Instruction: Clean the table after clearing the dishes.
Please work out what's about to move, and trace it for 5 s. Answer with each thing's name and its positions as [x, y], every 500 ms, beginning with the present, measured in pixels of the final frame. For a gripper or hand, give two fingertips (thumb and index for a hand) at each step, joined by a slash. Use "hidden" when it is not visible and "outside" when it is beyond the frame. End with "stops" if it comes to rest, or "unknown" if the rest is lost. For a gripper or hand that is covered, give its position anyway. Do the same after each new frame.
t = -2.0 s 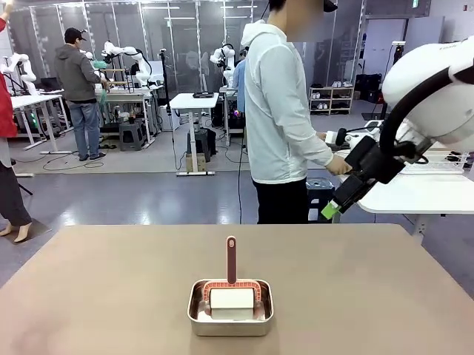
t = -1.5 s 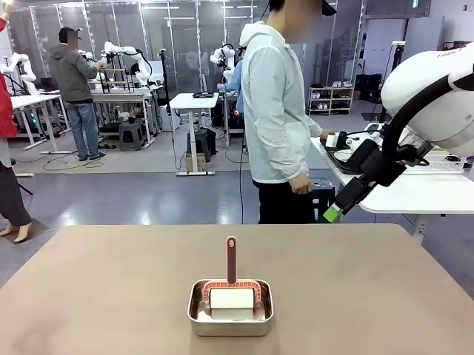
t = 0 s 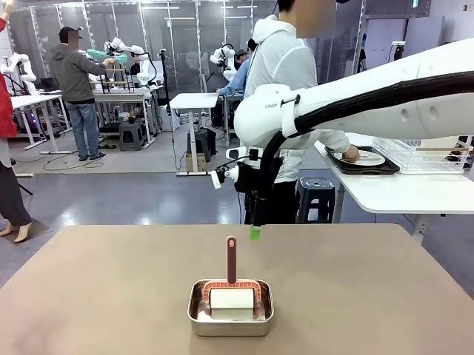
pink lint roller: [232, 285] [232, 285] [232, 285] [232, 285] [232, 285] [232, 285] [236, 268] [241, 247] [250, 232] [273, 236] [297, 241]
metal utensil: [364, 157] [361, 155] hidden hidden hidden hidden hidden hidden [387, 131] hidden hidden
hand on the left: [358, 158]/[353, 162] [360, 155]/[354, 160] outside outside outside outside outside outside [384, 127]/[386, 130] [372, 135]/[373, 139] [359, 143]/[361, 147]
robot's right gripper: [249, 224]/[254, 238] [240, 238]/[246, 249] [232, 245]/[236, 255] [232, 257]/[235, 266] [233, 264]/[234, 269] [234, 267]/[234, 267] [234, 266]/[234, 267] [236, 242]/[236, 245] [263, 206]/[260, 208] [318, 223]/[313, 222] [320, 232]/[315, 230]

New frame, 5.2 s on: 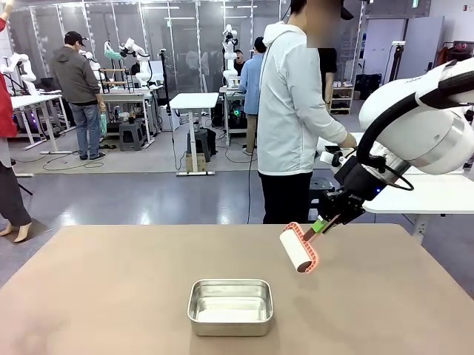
pink lint roller: [306, 243] [303, 249] [300, 255] [298, 261] [308, 263] [337, 263] [380, 262] [400, 252] [419, 242] [428, 220] [429, 221]
dark gray cloth: hidden hidden hidden [360, 124] [355, 123] [360, 122] [362, 120] [360, 119] [357, 119] [358, 112] [339, 118]
metal utensil: [355, 155] [355, 141] [356, 127] [357, 113] [355, 115] [359, 115] [362, 110] [360, 107] [359, 105] [358, 103] [375, 105]
hand on the left: [354, 146]/[355, 150] [352, 138]/[352, 143] [350, 130]/[349, 135] [347, 122]/[346, 128] [350, 117]/[349, 123] [349, 116]/[348, 122] [351, 114]/[349, 120] [349, 114]/[348, 120] [348, 114]/[347, 120] [353, 112]/[352, 118] [391, 91]/[393, 95]
hand on the right: outside outside outside [356, 115]/[358, 121] [346, 112]/[351, 118] [351, 111]/[356, 118] [358, 110]/[362, 115] [355, 109]/[359, 114] [352, 107]/[357, 113] [347, 104]/[354, 111] [340, 116]/[338, 122]
robot's right gripper: [322, 231]/[317, 230] [327, 239]/[321, 236] [315, 243]/[310, 238] [313, 255]/[308, 250] [324, 258]/[320, 253] [357, 258]/[352, 253] [398, 254]/[392, 250] [424, 249]/[417, 247] [433, 232]/[425, 231] [439, 205]/[430, 206] [439, 207]/[431, 207]

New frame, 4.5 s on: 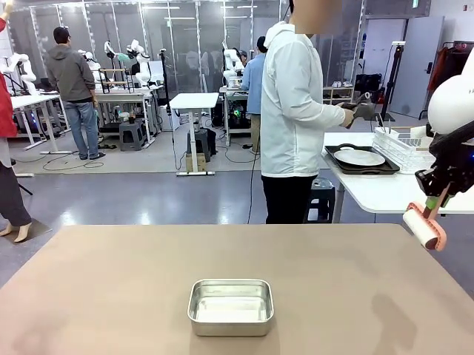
pink lint roller: [428, 220] [429, 221] [429, 221] [420, 221] [373, 218] [293, 229] [265, 250] [259, 254] [241, 267] [226, 278] [231, 283]
dark gray cloth: [358, 112] [339, 118] [331, 121] [329, 124] [327, 126] hidden hidden hidden hidden hidden hidden
metal utensil: [358, 103] [375, 105] [382, 124] [383, 127] [383, 129] hidden hidden hidden hidden hidden hidden
hand on the left: [353, 112]/[352, 118] [391, 91]/[393, 95] [396, 105]/[397, 112] outside outside outside [389, 149]/[392, 152] [357, 162]/[352, 166] outside outside outside
hand on the right: [347, 104]/[354, 111] [340, 116]/[338, 122] outside outside outside outside outside outside outside outside outside
robot's right gripper: [439, 205]/[430, 206] [439, 207]/[431, 207] [439, 206]/[431, 207] [439, 207]/[431, 207] [385, 198]/[378, 201] [293, 214]/[290, 219] [271, 229]/[270, 235] [267, 232]/[266, 238] [240, 250]/[239, 255] [226, 260]/[226, 265] [232, 266]/[232, 270]

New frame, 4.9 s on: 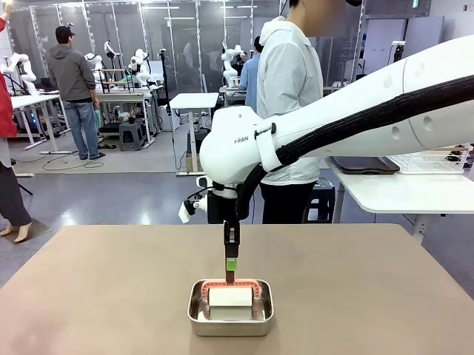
hand on the left: outside outside outside outside outside outside outside [296, 182]/[288, 185] [311, 179]/[303, 183] [311, 178]/[304, 183] [279, 185]/[273, 190]
robot's right gripper: [232, 265]/[231, 269] [233, 266]/[233, 271] [236, 251]/[234, 268] [236, 237]/[234, 256] [236, 229]/[235, 249] [237, 231]/[235, 250] [236, 231]/[234, 250] [235, 223]/[231, 240] [260, 173]/[251, 165] [351, 181]/[353, 153] [445, 179]/[451, 147]

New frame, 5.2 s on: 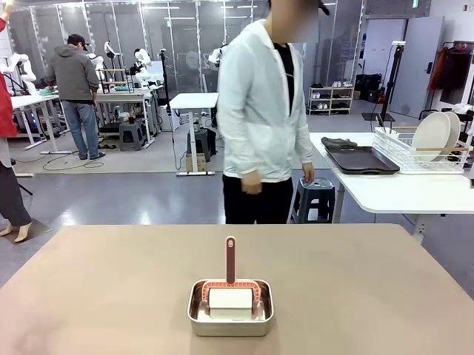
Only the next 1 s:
hand on the left: [260, 189]/[255, 194] [232, 200]/[227, 204] [204, 212]/[200, 214]
hand on the right: [305, 180]/[309, 183] [292, 196]/[296, 199] [279, 212]/[282, 215]
robot's right gripper: [473, 183]/outside outside outside

